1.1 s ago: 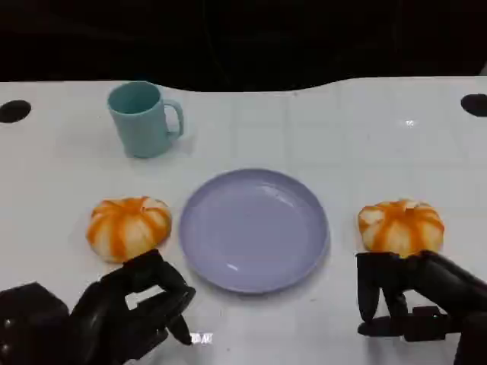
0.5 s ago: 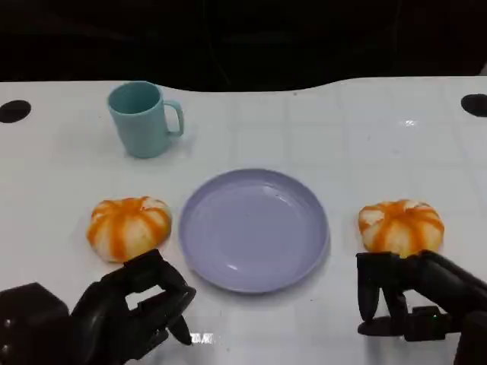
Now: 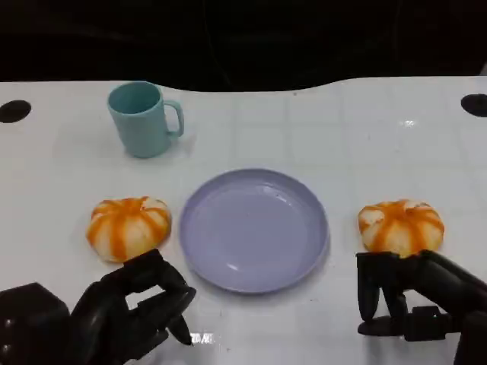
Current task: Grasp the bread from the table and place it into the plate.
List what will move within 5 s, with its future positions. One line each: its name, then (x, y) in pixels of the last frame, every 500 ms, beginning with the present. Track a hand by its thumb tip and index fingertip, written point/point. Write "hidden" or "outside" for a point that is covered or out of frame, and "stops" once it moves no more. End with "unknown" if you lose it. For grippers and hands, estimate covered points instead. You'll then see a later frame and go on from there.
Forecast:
round orange-striped bread: (401, 233) (401, 233) (401, 233) (401, 233) (401, 233) (401, 234) (398, 232) (390, 227) (389, 218) (381, 203) (351, 196)
right black robot hand: (359, 329)/(367, 319) (369, 312)/(361, 278) (379, 294)/(355, 237) (397, 283)/(357, 210) (419, 282)/(368, 209) (428, 274)/(376, 212) (425, 260)/(375, 206) (414, 248)/(366, 203) (406, 239)/(370, 200) (396, 230)/(367, 191) (368, 225)/(341, 187)

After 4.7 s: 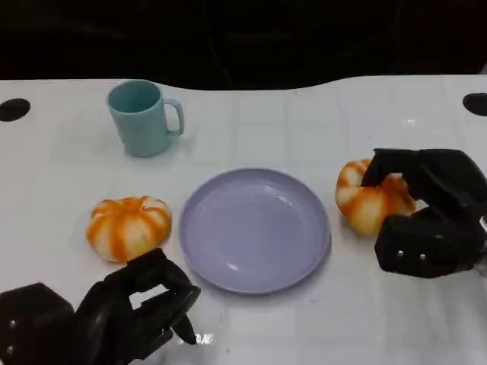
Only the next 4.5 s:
round orange-striped bread: (376, 197) (335, 196) (294, 195) (274, 215) (257, 242) (248, 252) stops
right black robot hand: (390, 226)/(364, 186) (353, 224)/(326, 187) (316, 222)/(288, 188) (298, 237)/(264, 201) (287, 233)/(252, 188) (297, 238)/(262, 189) (320, 259)/(284, 210) (337, 282)/(310, 243) (351, 307)/(341, 285) (362, 328)/(365, 319)

